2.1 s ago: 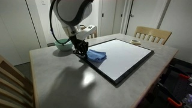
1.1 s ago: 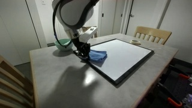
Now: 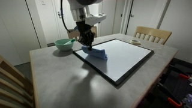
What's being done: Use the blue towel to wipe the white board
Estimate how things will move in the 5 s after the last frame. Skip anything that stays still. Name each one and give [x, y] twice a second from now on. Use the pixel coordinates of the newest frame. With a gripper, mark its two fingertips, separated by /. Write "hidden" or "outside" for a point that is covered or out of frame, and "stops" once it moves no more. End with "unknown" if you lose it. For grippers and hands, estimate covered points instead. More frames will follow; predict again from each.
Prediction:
blue towel: [95, 53] [86, 55] [77, 60] [85, 64] [95, 70] [99, 73] [98, 74] [100, 73] [107, 70] [111, 68] [119, 64]
gripper: [90, 50]/[90, 50] [80, 45]/[80, 45] [73, 50]/[72, 50] [84, 53]/[83, 53] [97, 60]/[97, 60] [104, 65]/[104, 65] [102, 67]/[102, 67] [104, 66]/[104, 66] [109, 63]/[109, 63] [112, 61]/[112, 61] [120, 58]/[120, 58]

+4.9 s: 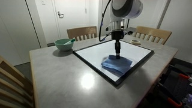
blue towel: [117, 64] [125, 63] [130, 61] [133, 58] [137, 56] [139, 54] [140, 52] [141, 51] [141, 50] [139, 49] [138, 49]
gripper: [118, 58]/[118, 58] [125, 57]/[125, 57] [129, 55]/[129, 55] [131, 54]/[131, 54] [135, 52]/[135, 52] [138, 51]/[138, 51] [139, 49]/[139, 49] [141, 47]/[141, 47] [142, 47]/[142, 47] [140, 46]/[140, 46] [138, 39]/[136, 42]

